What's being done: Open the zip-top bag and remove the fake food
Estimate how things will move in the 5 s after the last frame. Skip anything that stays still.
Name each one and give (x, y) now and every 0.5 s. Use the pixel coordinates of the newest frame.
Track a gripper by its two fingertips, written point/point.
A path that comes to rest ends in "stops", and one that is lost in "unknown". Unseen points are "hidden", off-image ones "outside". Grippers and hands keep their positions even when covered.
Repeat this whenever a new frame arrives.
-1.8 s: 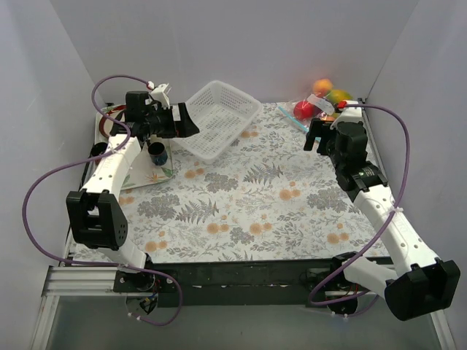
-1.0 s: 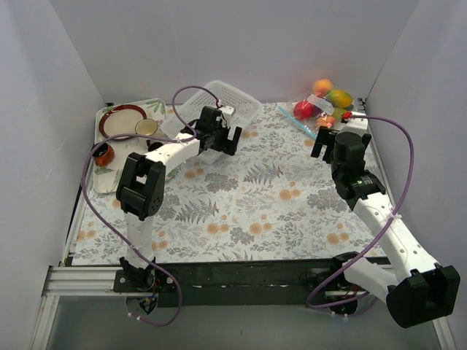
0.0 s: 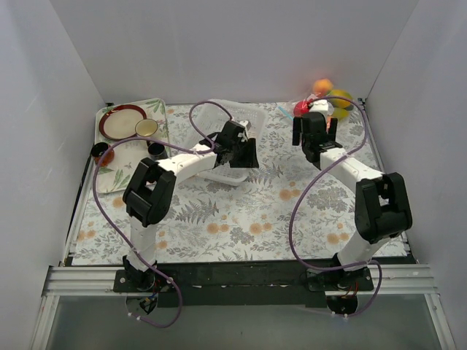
white perforated plastic basket: (225, 142) (225, 147) (225, 149) (224, 149) (223, 149) (223, 149) (223, 149) (223, 149) (235, 159) (254, 175) (263, 184)
clear zip-top bag of fake food: (320, 109) (320, 109) (320, 109) (320, 109) (320, 109) (322, 109) (323, 111) (316, 120) (312, 132) (316, 141) (316, 124)
robot's left gripper: (248, 166)/(258, 166) (249, 164)/(271, 159) (205, 122)/(229, 125) (198, 130)/(221, 133) (198, 136)/(220, 139) (193, 114)/(216, 116) (177, 133)/(200, 134) (185, 147)/(207, 148) (202, 173)/(224, 177) (215, 201)/(235, 210) (225, 203)/(244, 213)
robot's right gripper: (304, 136)/(328, 137) (301, 145)/(323, 142) (298, 128)/(319, 125) (294, 130)/(314, 127) (299, 133)/(317, 130) (310, 136)/(322, 134) (316, 138)/(316, 138) (322, 131)/(322, 131) (329, 127)/(329, 127) (335, 116)/(335, 116) (336, 102)/(336, 102)

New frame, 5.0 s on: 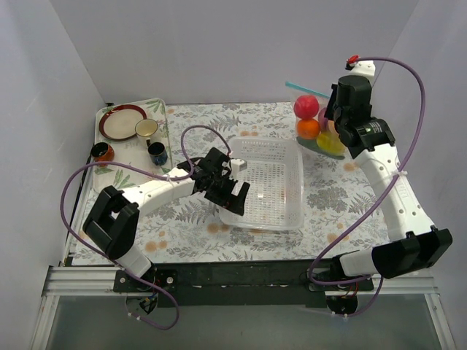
white perforated plastic basket: (263, 184) (268, 183) (272, 183) stops
clear zip-top bag of fake food: (319, 122) (272, 140) (244, 160) (271, 176) (282, 183) (282, 183) (281, 178) (283, 144) (216, 166) (205, 175) (198, 197)
robot's left gripper: (224, 204)/(243, 214) (226, 155)/(248, 168) (170, 110)/(193, 132) (182, 155)/(197, 178) (187, 153)/(202, 175) (189, 153)/(204, 174) (189, 154)/(204, 175) (193, 151)/(207, 175) (184, 145)/(200, 181) (185, 163)/(198, 195) (182, 151)/(200, 178)
robot's right gripper: (336, 103)/(336, 103) (308, 82)/(308, 82) (224, 103)/(224, 103) (235, 146)/(255, 136) (300, 162)/(330, 165) (316, 165)/(338, 173) (309, 159)/(309, 159) (283, 103)/(283, 103) (210, 130)/(210, 130) (193, 150)/(193, 150) (189, 161)/(189, 161)

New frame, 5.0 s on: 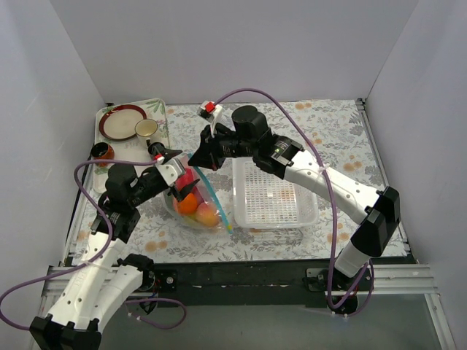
clear zip-top bag of fake food: (197, 200) (200, 194) (200, 191) (199, 188) (198, 186) (197, 185) (196, 184) (195, 183) (197, 180) (200, 179) (201, 180)
robot's left gripper: (182, 151)/(200, 178) (195, 166)/(203, 186) (194, 173)/(195, 174) (187, 165)/(187, 167) (184, 166)/(185, 167) (185, 165)/(185, 166) (186, 163)/(186, 164) (186, 163)/(187, 164) (189, 138)/(205, 164) (201, 148)/(210, 175) (204, 146)/(210, 175)
robot's right gripper: (188, 161)/(188, 161) (185, 168)/(185, 168) (186, 171)/(188, 169) (214, 178)/(222, 163) (231, 184)/(237, 174) (230, 194)/(231, 189) (230, 196)/(230, 194) (227, 196)/(227, 195) (221, 171)/(221, 171) (215, 173)/(215, 173) (219, 172)/(219, 172)

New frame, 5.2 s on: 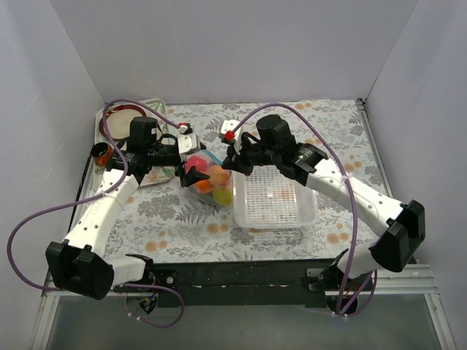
clear zip-top bag of fake food: (209, 179) (215, 186) (212, 186) (211, 187) (210, 189) (202, 189) (199, 188) (199, 191) (198, 191) (199, 194) (199, 197)
robot's left gripper: (206, 148)/(211, 177) (211, 144)/(215, 172) (208, 161)/(209, 188) (209, 153)/(212, 182) (214, 160)/(214, 184) (209, 173)/(210, 183) (207, 171)/(207, 173) (205, 176)/(206, 177) (205, 178)/(205, 179) (205, 180)/(205, 181) (205, 182)/(205, 183)
robot's right gripper: (222, 164)/(222, 164) (213, 171)/(213, 171) (214, 169)/(214, 169) (212, 172)/(212, 172) (211, 174)/(211, 174) (216, 165)/(216, 165) (217, 181)/(225, 152) (235, 171)/(242, 147) (227, 183)/(226, 162) (220, 176)/(219, 163) (219, 173)/(218, 165)

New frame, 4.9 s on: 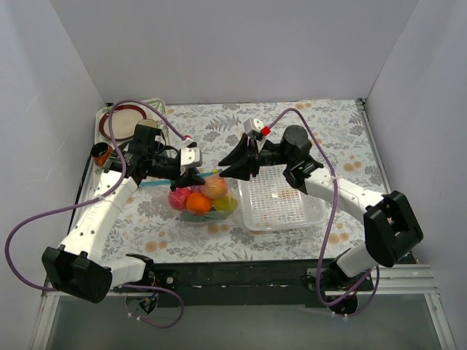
white perforated plastic basket: (278, 184) (278, 184) (278, 184) (278, 184) (278, 184) (278, 184) (278, 184) (278, 184) (278, 184) (282, 183) (287, 181)
clear zip-top bag of fake food: (199, 196) (198, 200) (194, 202) (195, 201) (191, 201) (189, 202) (189, 202) (190, 199) (199, 197) (210, 189) (217, 177)
robot's left gripper: (205, 181)/(205, 183) (206, 172)/(207, 191) (211, 162)/(213, 182) (214, 167)/(214, 170) (211, 168)/(211, 171) (209, 170)/(210, 174) (209, 171)/(210, 174) (209, 170)/(209, 173) (208, 173)/(209, 176) (201, 171)/(202, 175) (187, 160)/(189, 163)
robot's right gripper: (219, 173)/(218, 164) (218, 170)/(218, 170) (215, 172)/(215, 172) (214, 172)/(214, 172) (216, 167)/(216, 167) (218, 179)/(217, 159) (207, 179)/(206, 169) (207, 171)/(207, 171) (221, 172)/(221, 172) (239, 161)/(239, 161) (246, 149)/(246, 149)

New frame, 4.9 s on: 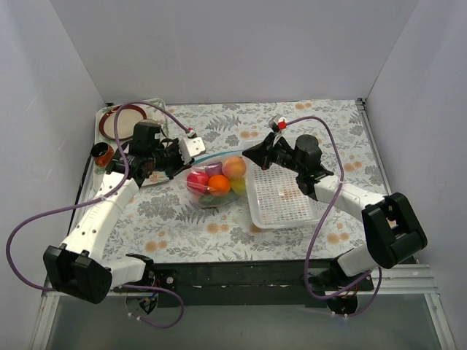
white perforated plastic basket: (285, 182) (294, 179) stops
clear zip-top bag of fake food: (215, 179) (218, 168) (212, 165) (216, 176) (217, 180) (217, 180) (218, 179) (218, 179) (222, 164) (220, 166) (218, 166)
robot's left gripper: (189, 162)/(190, 166) (183, 156)/(185, 159) (177, 145)/(179, 147) (188, 178)/(190, 180) (193, 182)/(194, 185) (194, 181)/(195, 184) (195, 182)/(196, 184) (195, 175)/(203, 189) (202, 145)/(212, 154) (208, 165)/(213, 171) (201, 141)/(207, 147)
robot's right gripper: (244, 150)/(244, 150) (257, 144)/(257, 144) (250, 140)/(253, 138) (240, 149)/(250, 141) (225, 159)/(232, 151) (232, 158)/(232, 158) (230, 164)/(230, 164) (223, 172)/(229, 165) (231, 191)/(236, 183) (229, 164)/(235, 157) (223, 158)/(228, 154)

